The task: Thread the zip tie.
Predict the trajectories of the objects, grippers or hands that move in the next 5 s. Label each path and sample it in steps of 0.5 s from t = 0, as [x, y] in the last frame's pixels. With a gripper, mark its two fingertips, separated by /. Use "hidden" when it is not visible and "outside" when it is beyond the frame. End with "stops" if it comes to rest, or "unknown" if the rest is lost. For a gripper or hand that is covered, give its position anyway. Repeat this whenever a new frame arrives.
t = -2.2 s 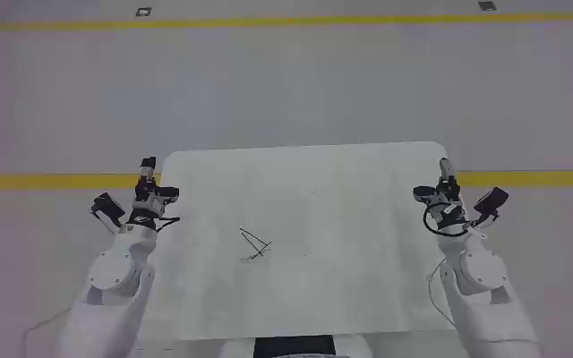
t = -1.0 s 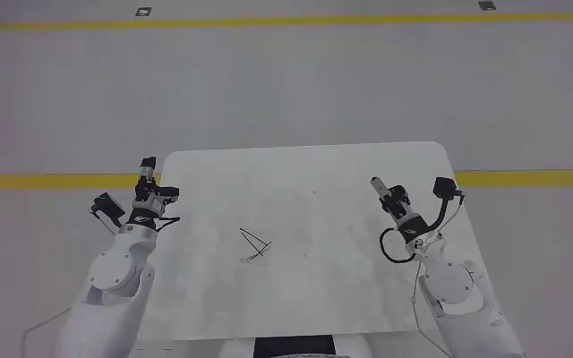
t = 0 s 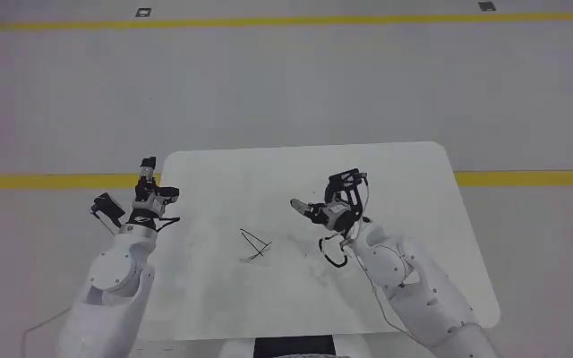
robot's right gripper: [289, 203]/[327, 189] [246, 235]/[283, 202] [240, 250]/[273, 209] [226, 268]/[255, 224] [231, 290]/[256, 244] [225, 286]/[252, 242] [224, 284]/[252, 240] [223, 282]/[252, 239] [228, 271]/[254, 237] [241, 253]/[248, 244] [243, 248]/[249, 241]

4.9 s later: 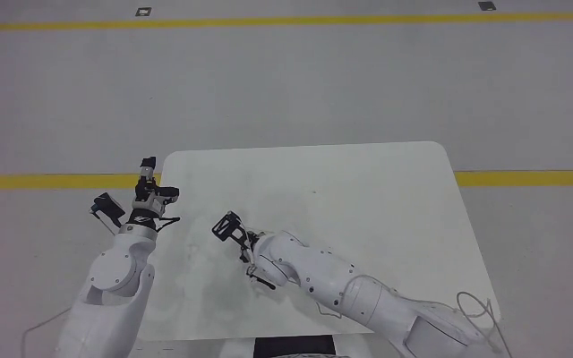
black zip tie: hidden hidden hidden hidden hidden hidden hidden hidden [245, 240] [242, 213] [237, 203]
robot's left gripper: [171, 189]/[150, 158] [171, 189]/[150, 158] [171, 189]/[150, 158] [171, 189]/[150, 158] [171, 189]/[150, 158] [171, 189]/[150, 158] [171, 189]/[150, 158] [171, 189]/[150, 158] [171, 189]/[150, 158] [170, 183]/[165, 160] [184, 187]/[194, 175]
robot's right gripper: [242, 249]/[249, 241] [243, 246]/[250, 238] [244, 247]/[251, 240] [244, 247]/[250, 240] [243, 246]/[252, 237] [245, 247]/[254, 239] [249, 243]/[249, 243] [246, 245]/[246, 244] [241, 241]/[241, 240] [239, 216]/[240, 216] [231, 208]/[232, 208]

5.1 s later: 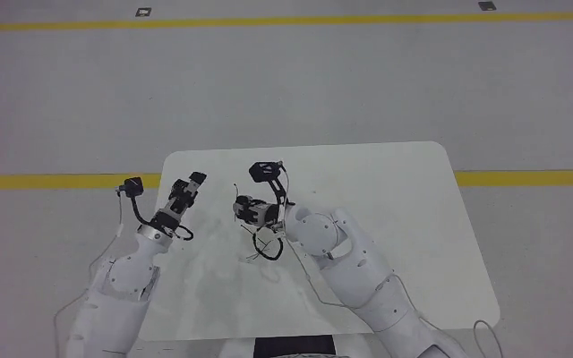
black zip tie: [236, 202] [237, 180] [245, 172] [242, 171] [241, 172] [240, 173] [239, 174] [237, 174] [233, 176] stops
robot's left gripper: [188, 185]/[202, 176] [179, 179]/[216, 189] [180, 178]/[225, 198] [191, 180]/[235, 208] [197, 181]/[239, 211] [221, 189]/[225, 191] [225, 189]/[225, 190] [211, 181]/[239, 200] [217, 183]/[236, 196] [218, 184]/[231, 193] [222, 187]/[229, 191]
robot's right gripper: [232, 206]/[233, 206] [232, 183]/[232, 183] [239, 174]/[240, 174] [237, 172]/[237, 173] [235, 174]/[236, 175] [233, 175]/[234, 175] [234, 176]/[234, 176] [232, 175]/[233, 175] [227, 178]/[228, 178] stops

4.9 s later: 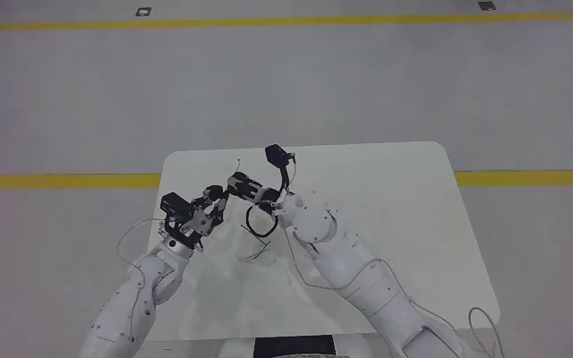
black zip tie: [232, 176] [230, 177] [230, 179] [231, 180] [230, 183] [228, 192] [230, 200] [233, 217] stops
robot's left gripper: [222, 186]/[229, 192] [226, 189]/[226, 190] [225, 190]/[226, 190] [227, 191]/[228, 192] [226, 193]/[227, 193] [224, 204]/[224, 204] [224, 208]/[225, 208] [224, 228]/[224, 228] stops
robot's right gripper: [227, 179]/[227, 179] [225, 180]/[225, 181] [222, 175]/[238, 182] [237, 176]/[263, 187] [237, 176]/[263, 187] [257, 189]/[274, 197] [259, 200]/[272, 207] [263, 198]/[264, 217] [266, 197]/[257, 223] [258, 196]/[250, 220] [252, 202]/[248, 215]

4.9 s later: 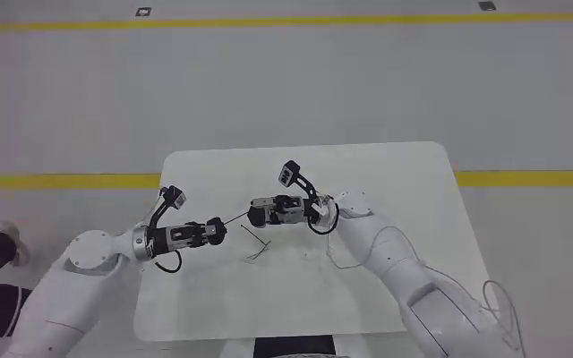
black zip tie: [235, 218] [235, 217] [235, 217] [237, 217] [237, 217] [232, 219] [227, 222] [224, 224] [224, 223] [224, 221] [224, 218]
robot's left gripper: [226, 229]/[226, 229] [226, 229]/[226, 229] [226, 229]/[226, 229] [226, 229]/[226, 229] [228, 236]/[225, 226] [227, 237]/[222, 223] [233, 236]/[222, 220] [236, 234]/[226, 217] [238, 222]/[235, 217] [236, 219]/[235, 217] [237, 216]/[236, 214]
robot's right gripper: [253, 201]/[248, 216] [249, 206]/[247, 214] [248, 209]/[248, 210] [248, 208]/[248, 209] [247, 207]/[247, 207] [243, 209]/[242, 209] [233, 216]/[233, 217] [231, 217]/[231, 217] [235, 218]/[235, 218] [236, 216]/[236, 217] [237, 210]/[237, 211]

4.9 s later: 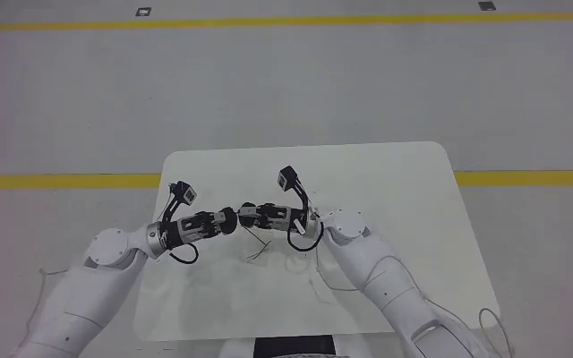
black zip tie: [224, 218] [223, 217] [222, 217] [221, 216] [215, 220] [210, 224] stops
robot's left gripper: [237, 217]/[235, 214] [236, 214]/[236, 214] [235, 211]/[234, 210] [234, 211]/[234, 211] [226, 215]/[226, 215] [221, 220]/[221, 220] [220, 221]/[220, 221] [222, 216]/[222, 216] stops
robot's right gripper: [237, 212]/[237, 212] [235, 211]/[235, 211] [236, 210]/[236, 211] [235, 213]/[235, 213] [245, 211]/[242, 225] [255, 210]/[247, 234] [257, 216]/[246, 238] [247, 198]/[239, 221] [243, 200]/[238, 222] [233, 208]/[232, 217] [228, 214]/[228, 216]

